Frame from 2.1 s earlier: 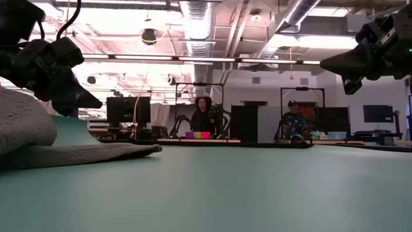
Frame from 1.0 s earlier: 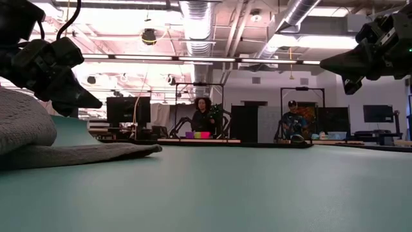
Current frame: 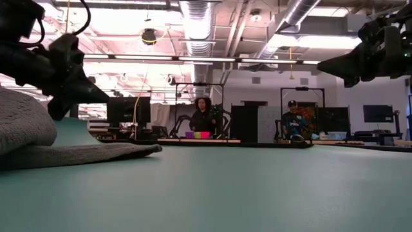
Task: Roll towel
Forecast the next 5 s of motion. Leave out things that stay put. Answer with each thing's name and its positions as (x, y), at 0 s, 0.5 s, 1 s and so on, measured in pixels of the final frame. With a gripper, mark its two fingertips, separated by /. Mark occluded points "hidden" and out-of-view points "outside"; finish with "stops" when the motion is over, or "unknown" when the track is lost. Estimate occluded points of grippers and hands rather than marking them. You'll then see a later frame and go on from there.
gray towel: (42, 136) (42, 136) (42, 136) (42, 136) (43, 136) (44, 136) (45, 136) (76, 107) (122, 94) (170, 99) (178, 97)
robot's left gripper: (109, 97)/(109, 97) (116, 9)/(114, 4) outside outside outside outside outside outside outside (184, 5)/(184, 5) outside
robot's right gripper: (316, 68)/(316, 69) (316, 63)/(315, 65) outside/(326, 3) outside/(294, 11) (255, 3)/(248, 25) (237, 15)/(233, 39) (237, 14)/(234, 37) outside outside outside/(212, 8) (181, 28)/(199, 31)

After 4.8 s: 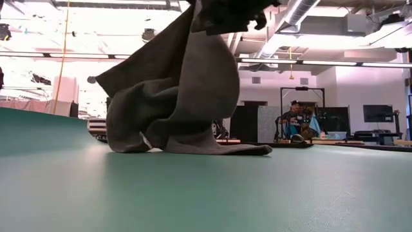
gray towel: (177, 98) (179, 97) (178, 87) (176, 77) (267, 85) (288, 85) (283, 86) (291, 86) (287, 85) stops
robot's left gripper: (196, 0)/(196, 0) outside outside outside outside outside (240, 20)/(240, 17) (249, 53)/(252, 56) (269, 86)/(275, 93) (271, 89)/(277, 94) (269, 93)/(275, 99)
robot's right gripper: (193, 28)/(208, 31) (186, 31)/(204, 31) (205, 47)/(208, 47) (231, 1)/(231, 1) outside outside outside outside outside outside outside

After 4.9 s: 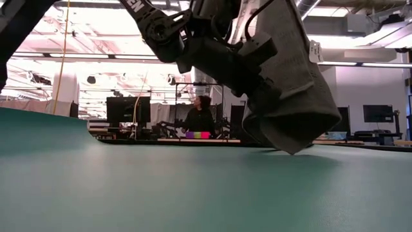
gray towel: (288, 85) (285, 81) (272, 82) (262, 79) (247, 76) (224, 72) (218, 77) (281, 91) (288, 92) stops
robot's left gripper: (271, 91)/(277, 97) (264, 100)/(269, 108) (250, 85)/(256, 93) (239, 31)/(245, 38) (192, 6)/(196, 13) outside outside (159, 1)/outside (213, 39)/(220, 37) (243, 79)/(249, 80) (257, 101)/(263, 107)

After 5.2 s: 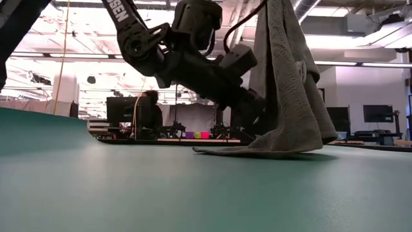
gray towel: (286, 92) (286, 92) (278, 91) (272, 91) (269, 90) (255, 91) (212, 80) (220, 76) (214, 90) (185, 122) (174, 132)
robot's left gripper: (254, 103)/(261, 108) (257, 104)/(264, 109) (251, 105)/(258, 109) (247, 100)/(251, 102) (235, 86)/(235, 86) (196, 13)/(196, 13) outside outside outside (131, 24)/(131, 24) (132, 42)/(132, 42)
robot's right gripper: outside outside outside outside outside outside outside outside outside (258, 73)/(258, 73) (252, 73)/(260, 76)

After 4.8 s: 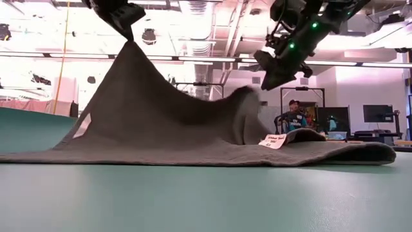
gray towel: (177, 131) (169, 133) (167, 133) (168, 133) (176, 130) (174, 121) (162, 113) (154, 108) (153, 106) (153, 106) (170, 117)
robot's left gripper: (135, 38)/(135, 38) (130, 42)/(130, 42) (129, 43)/(129, 43) (129, 43)/(129, 43) (134, 46)/(134, 46) (173, 25)/(173, 25) (188, 13)/(188, 13) (195, 1)/(195, 1) outside outside (207, 2)/outside
robot's right gripper: (261, 88)/(266, 88) (280, 77)/(274, 78) (290, 133)/(277, 125) (278, 140)/(275, 138) (245, 94)/(244, 93) (202, 24)/(202, 24) (197, 12)/(198, 12) stops

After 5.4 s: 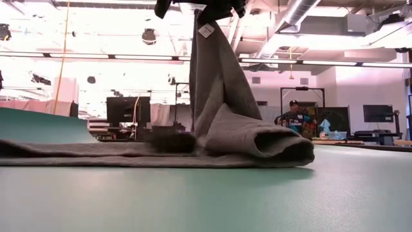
gray towel: (192, 132) (191, 136) (190, 140) (188, 144) (186, 146) (185, 146) (185, 150) stops
robot's left gripper: (209, 6)/(209, 6) (166, 37)/(166, 37) (133, 44)/(133, 44) (110, 56)/(110, 56) (112, 86)/(113, 86) (115, 101)/(123, 89) (121, 99)/(129, 87) (117, 102)/(128, 88) (121, 106)/(135, 88) (120, 113)/(135, 96) (119, 146)/(137, 130)
robot's right gripper: (199, 14)/(199, 14) (212, 34)/(212, 34) (186, 53)/(186, 53) (162, 119)/(162, 119) (158, 112)/(158, 111) (149, 105)/(148, 104) (154, 144)/(153, 141) (145, 135)/(145, 132) (148, 141)/(148, 136) (150, 143)/(150, 132) (149, 142)/(151, 131)

